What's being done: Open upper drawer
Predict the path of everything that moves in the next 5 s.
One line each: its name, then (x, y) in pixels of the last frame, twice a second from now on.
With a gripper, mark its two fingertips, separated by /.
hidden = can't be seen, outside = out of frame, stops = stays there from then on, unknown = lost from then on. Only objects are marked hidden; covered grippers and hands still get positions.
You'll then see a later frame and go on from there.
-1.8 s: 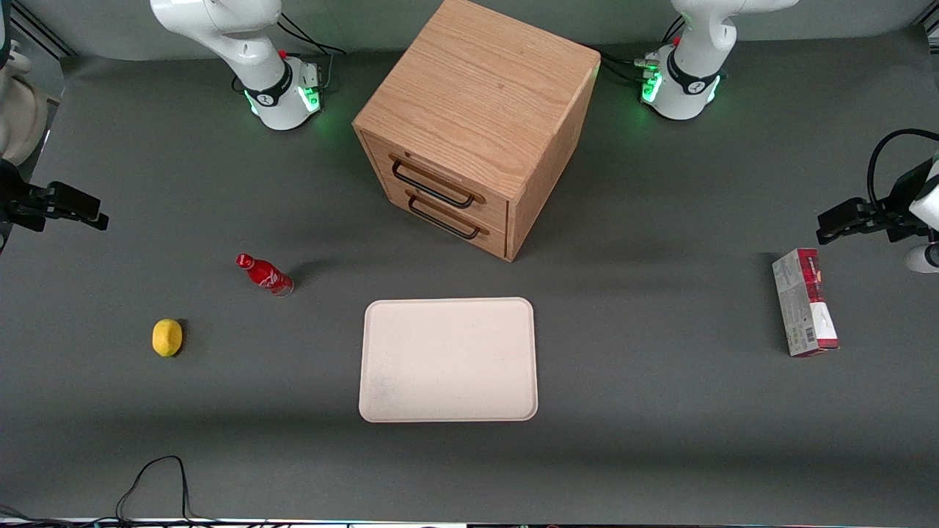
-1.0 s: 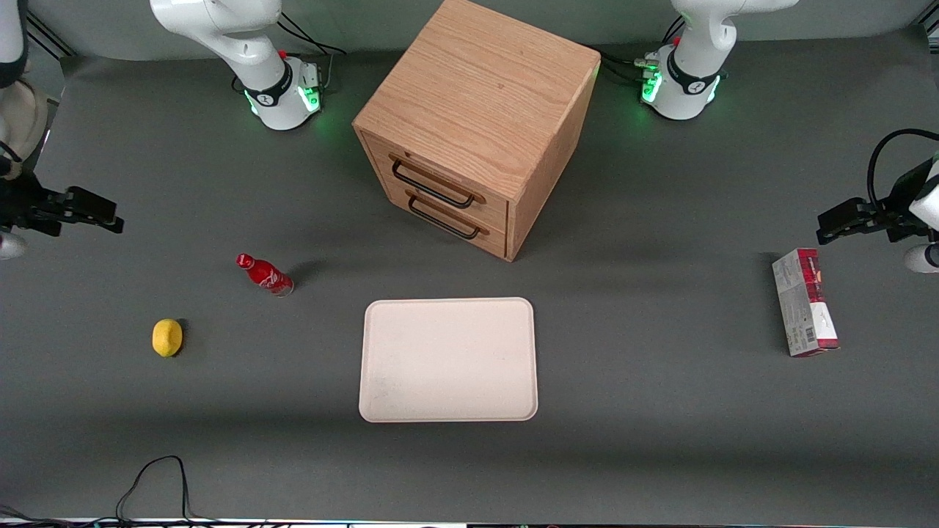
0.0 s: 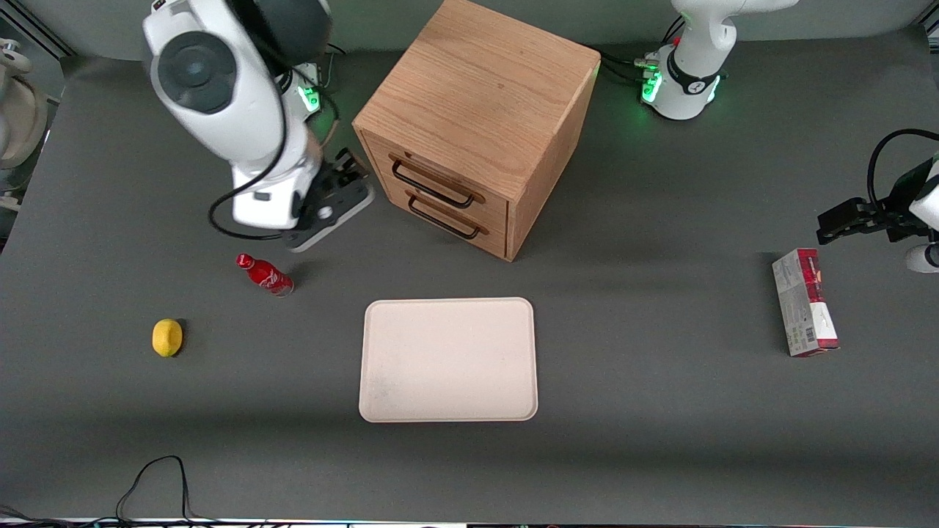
wooden upper drawer with black handle: (468, 131) (468, 131) (468, 131) (468, 131) (468, 131) (468, 131) (468, 131) (468, 131) (468, 131) (464, 137) (455, 152)
gripper: (311, 225)/(356, 193) (374, 195)/(407, 154) (384, 198)/(411, 152) (396, 215)/(422, 172) (404, 218)/(427, 176) (404, 221)/(426, 180) (404, 226)/(426, 185) (406, 230)/(427, 190) (408, 233)/(429, 194) (408, 235)/(429, 196) (386, 258)/(410, 219)

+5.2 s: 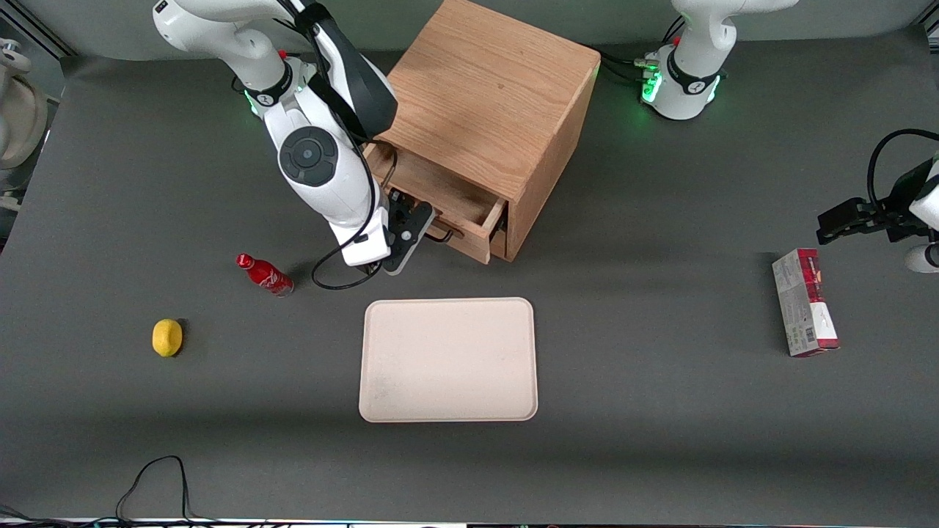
wooden upper drawer with black handle: (450, 160) (445, 170) (434, 187) (424, 204) (415, 218) (411, 226) (406, 234) stops
gripper: (382, 263)/(406, 224) (377, 276)/(401, 237) (368, 297)/(393, 257) (352, 318)/(379, 278) (336, 333)/(364, 292) (324, 346)/(351, 305) (317, 353)/(346, 312) (305, 345)/(335, 301) (272, 335)/(310, 292) (165, 298)/(221, 279) (69, 269)/(127, 262)

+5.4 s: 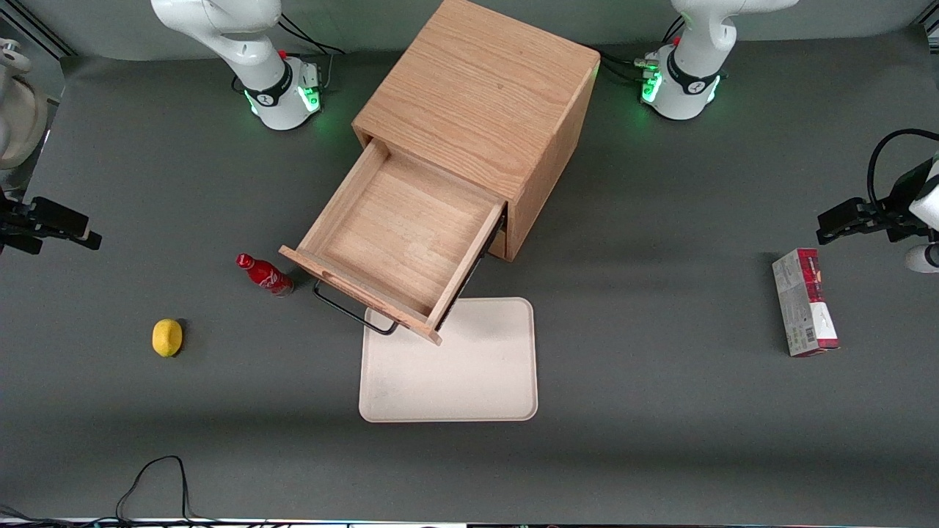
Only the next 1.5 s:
gripper: (44, 248)/(98, 244) (44, 239)/(101, 238) (52, 231)/(108, 229) (52, 235)/(109, 233)

